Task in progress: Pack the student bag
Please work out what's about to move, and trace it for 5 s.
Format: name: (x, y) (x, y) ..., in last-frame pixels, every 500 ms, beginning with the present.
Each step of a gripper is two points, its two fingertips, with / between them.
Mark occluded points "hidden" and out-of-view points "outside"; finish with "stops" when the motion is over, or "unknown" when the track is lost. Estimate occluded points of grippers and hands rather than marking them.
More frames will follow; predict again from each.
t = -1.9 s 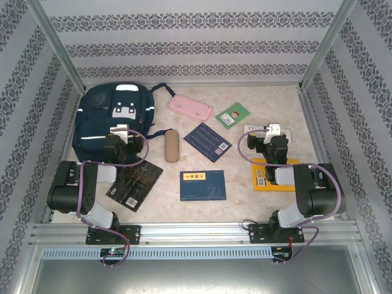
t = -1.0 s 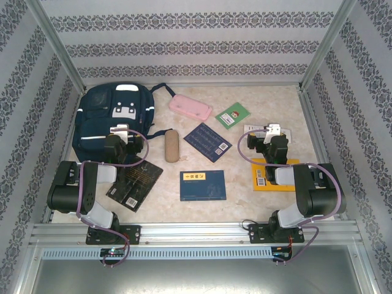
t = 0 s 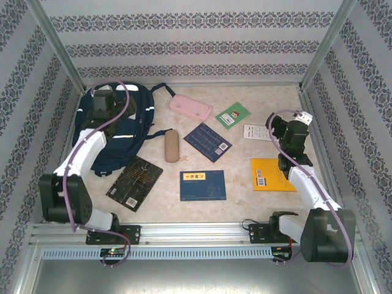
navy blue backpack: (113, 126) (113, 126) (113, 126) (134, 124) (150, 123) (154, 123) (154, 123) (154, 122) (155, 120) (157, 117) (158, 113)
pink pencil case: (190, 107) (190, 107) (190, 107) (207, 112) (219, 115) (222, 115) (222, 115) (224, 116) (226, 117) (230, 118) (233, 119)
small green book: (233, 116) (233, 116) (233, 116) (242, 117) (251, 118) (254, 118) (254, 118) (255, 118) (257, 118) (261, 118) (265, 119)
navy book with white text: (208, 142) (208, 142) (208, 142) (213, 144) (217, 145) stops
brown glasses case: (172, 146) (172, 146) (172, 146) (174, 149) (177, 153) stops
narrow white printed booklet: (268, 134) (268, 134) (268, 134) (276, 136) (283, 137) (287, 137) (287, 137) (287, 137) (289, 138) (294, 138) (299, 139)
robot's left gripper: (109, 111)/(129, 103) (145, 107)/(159, 104) (149, 111)/(154, 111) (170, 118)/(170, 119) (191, 128)/(197, 130) (168, 122)/(177, 123) (143, 158)/(152, 157) (138, 163)/(145, 160) (134, 154)/(141, 152) (130, 145)/(139, 144) (133, 138)/(143, 136)
robot's right gripper: (276, 115)/(296, 126) (263, 120)/(282, 129) (262, 123)/(282, 132) (255, 126)/(275, 134) (252, 126)/(272, 133) (225, 117)/(240, 120) (202, 111)/(210, 113) (198, 119)/(199, 119) (206, 124)/(207, 124) (205, 126)/(205, 126) (195, 123)/(200, 126)

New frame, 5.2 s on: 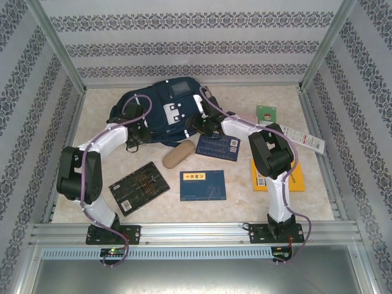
navy blue backpack: (159, 112) (157, 111) (157, 109) (156, 108) (154, 107) (154, 107) (154, 107) (156, 108) (158, 108) (163, 108) (173, 108)
robot's left gripper: (137, 142)/(147, 139) (145, 150)/(156, 145) (148, 148)/(158, 144) (154, 145)/(161, 142) (155, 137)/(163, 135) (156, 135)/(160, 134) (157, 134)/(158, 134) (148, 140)/(149, 139) (131, 142)/(132, 141) (129, 143)/(129, 142) (159, 145)/(159, 145)
robot's right gripper: (188, 126)/(196, 130) (179, 136)/(189, 142) (179, 135)/(183, 137) (177, 126)/(178, 127) (176, 124)/(176, 124) (176, 124)/(176, 124) (177, 123)/(177, 123) (181, 123)/(181, 123) (181, 125)/(181, 125) (188, 125)/(189, 126) (210, 101)/(215, 105)

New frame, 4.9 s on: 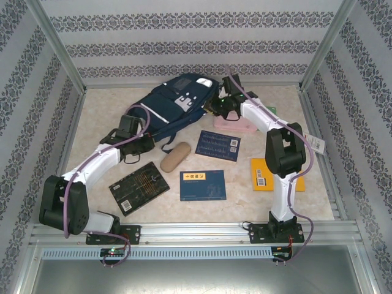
navy blue backpack: (171, 108) (179, 110) (186, 111) (186, 110) (195, 110) (207, 112) (215, 114) stops
robot's left gripper: (151, 144)/(152, 144) (176, 149)/(176, 149) (177, 153)/(178, 153) (171, 150)/(172, 150) (150, 140)/(150, 140) (156, 142)/(156, 142) (168, 144)/(176, 144) (177, 138)/(185, 137) (180, 138)/(187, 137) stops
robot's right gripper: (206, 108)/(207, 109) (212, 114)/(222, 121) (191, 133)/(198, 141) (190, 135)/(191, 135) (207, 117)/(208, 117) (233, 120)/(238, 124) (233, 122)/(242, 128) (225, 132)/(234, 137) (213, 139)/(222, 144) stops

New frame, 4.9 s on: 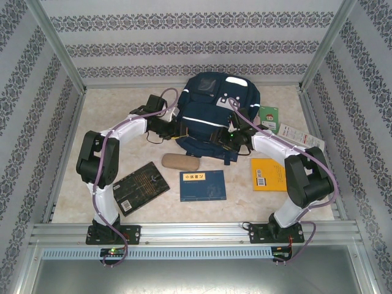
robot's left gripper: (181, 136)/(187, 134) (179, 139)/(186, 140) (181, 135)/(187, 138) (182, 135)/(187, 139) (185, 138)/(185, 138) (184, 138)/(184, 138) (198, 145)/(198, 145) (203, 149)/(203, 149) (200, 149)/(200, 149) (179, 133)/(179, 133) (173, 120)/(173, 120)
robot's right gripper: (213, 140)/(222, 145) (213, 140)/(222, 145) (212, 141)/(221, 146) (211, 142)/(221, 147) (211, 142)/(221, 147) (204, 143)/(213, 148) (208, 140)/(218, 148) (216, 142)/(223, 152) (218, 146)/(218, 146) (226, 143)/(227, 144) (225, 142)/(226, 142)

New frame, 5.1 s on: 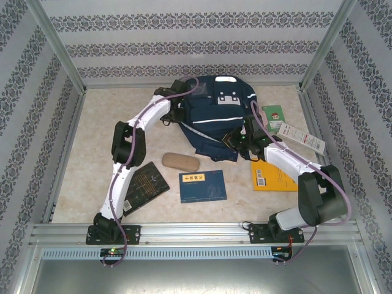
navy blue backpack: (218, 116) (181, 111) (153, 112) (151, 114) stops
navy book with white text: (218, 146) (218, 146) (218, 146) (218, 146) (218, 146) (218, 146) (212, 149) (212, 149) (210, 150) stops
yellow book: (277, 175) (277, 175) (277, 175) (277, 175) (277, 173) (274, 169) (257, 163) (257, 163) (256, 163) (254, 161) (253, 158)
robot's left gripper: (172, 120)/(172, 120) (142, 126)/(142, 126) (135, 141)/(136, 141) (142, 142)/(161, 139) (176, 133)/(197, 132) (179, 134)/(200, 134) (189, 138)/(206, 139) (226, 146)/(235, 148) (236, 156)/(244, 158) (231, 161)/(238, 163) (233, 155)/(239, 157)
robot's right gripper: (225, 140)/(226, 141) (211, 126)/(212, 126) (194, 111)/(200, 113) (214, 120)/(227, 126) (258, 148)/(274, 162) (265, 152)/(279, 167) (240, 145)/(257, 156) (259, 154)/(270, 164) (259, 168)/(267, 177) (256, 162)/(265, 171) (256, 159)/(265, 168)

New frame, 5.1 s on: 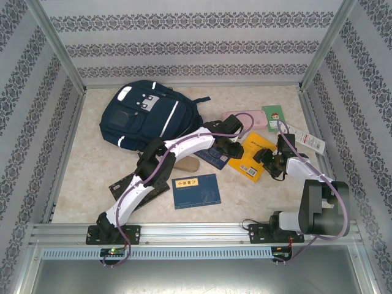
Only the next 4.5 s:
yellow book: (253, 157) (253, 157) (250, 155) (252, 150) (253, 145) (251, 141) (246, 136) (241, 134) (236, 133) (231, 133)
robot's left gripper: (232, 155)/(239, 157) (232, 155)/(237, 156) (230, 153)/(233, 154) (231, 155)/(234, 156) (231, 157)/(234, 157) (215, 133)/(225, 135) (175, 118)/(186, 121) (169, 118)/(180, 121) (166, 116)/(176, 118) (171, 119)/(171, 119)
robot's right gripper: (256, 159)/(265, 168) (257, 161)/(267, 170) (252, 157)/(260, 166) (248, 141)/(253, 149) (253, 150)/(255, 152) (255, 145)/(257, 147) (246, 142)/(248, 144) (243, 143)/(245, 144) (239, 140)/(241, 142) (231, 139)/(233, 141)

